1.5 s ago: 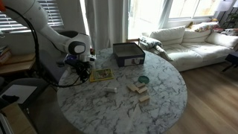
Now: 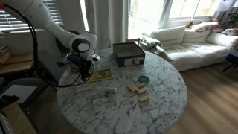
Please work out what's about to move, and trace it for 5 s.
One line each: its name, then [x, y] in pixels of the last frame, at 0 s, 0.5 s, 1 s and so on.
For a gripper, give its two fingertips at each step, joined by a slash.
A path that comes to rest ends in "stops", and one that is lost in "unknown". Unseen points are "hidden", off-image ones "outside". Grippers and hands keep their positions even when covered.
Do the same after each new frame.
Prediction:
light wooden block: hidden [77, 74] [76, 71] [77, 69] [80, 65] [83, 60] [85, 56] [87, 54] [88, 53] stops
gripper: [84, 81]/[83, 80] [85, 77]/[84, 76] [84, 75]/[83, 74] [85, 73]/[84, 72] [90, 64]/[90, 63] [90, 61]/[90, 60] [91, 57]/[91, 56] [92, 57]/[93, 56] [95, 57]/[96, 56] [96, 58]/[97, 57] [96, 59]/[97, 58]

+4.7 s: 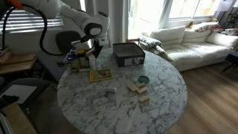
gripper: [96, 59]/[97, 57] [96, 59]/[97, 58] [96, 60]/[97, 59] [96, 60]/[97, 59] [96, 60]/[97, 59] [96, 60]/[97, 59] [95, 61]/[98, 58] [97, 59]/[101, 54] [100, 47]/[101, 40] [95, 39]/[91, 32] [91, 39]/[83, 33]

